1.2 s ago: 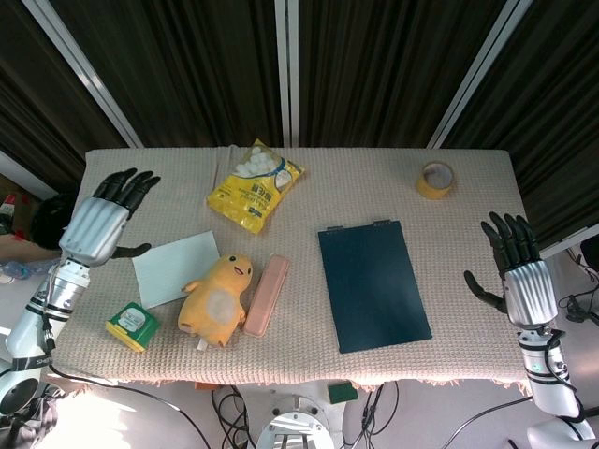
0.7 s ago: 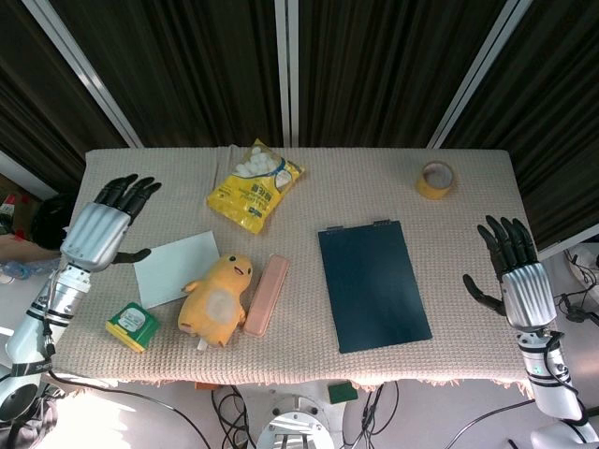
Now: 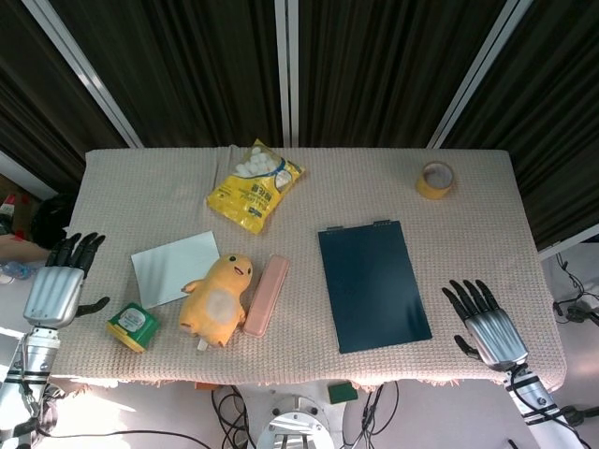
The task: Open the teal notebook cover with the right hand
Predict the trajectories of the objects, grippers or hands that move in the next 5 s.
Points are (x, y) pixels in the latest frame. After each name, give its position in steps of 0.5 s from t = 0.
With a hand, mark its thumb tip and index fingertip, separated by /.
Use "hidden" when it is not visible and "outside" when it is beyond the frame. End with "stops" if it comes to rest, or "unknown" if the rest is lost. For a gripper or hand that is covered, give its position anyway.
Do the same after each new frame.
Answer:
teal spiral notebook: (373, 287) (373, 287) (372, 287) (370, 284) (368, 282) (368, 281) (367, 257) (365, 228) (360, 243) stops
left robot hand: (109, 298)/(105, 236) (103, 304)/(96, 241) (98, 303)/(89, 240) (95, 303)/(86, 241) (92, 304)/(81, 242) (89, 304)/(78, 242) (84, 302)/(72, 238) (78, 298)/(66, 232) (81, 301)/(66, 235) (81, 300)/(67, 237) (87, 316)/(65, 254)
right robot hand: (456, 336)/(443, 288) (435, 347)/(416, 303) (419, 343)/(400, 305) (412, 336)/(399, 307) (407, 328)/(400, 310) (410, 288)/(409, 275) (404, 208)/(408, 187) (396, 120)/(404, 88) (398, 122)/(400, 73) (434, 213)/(431, 162) (514, 309)/(522, 259)

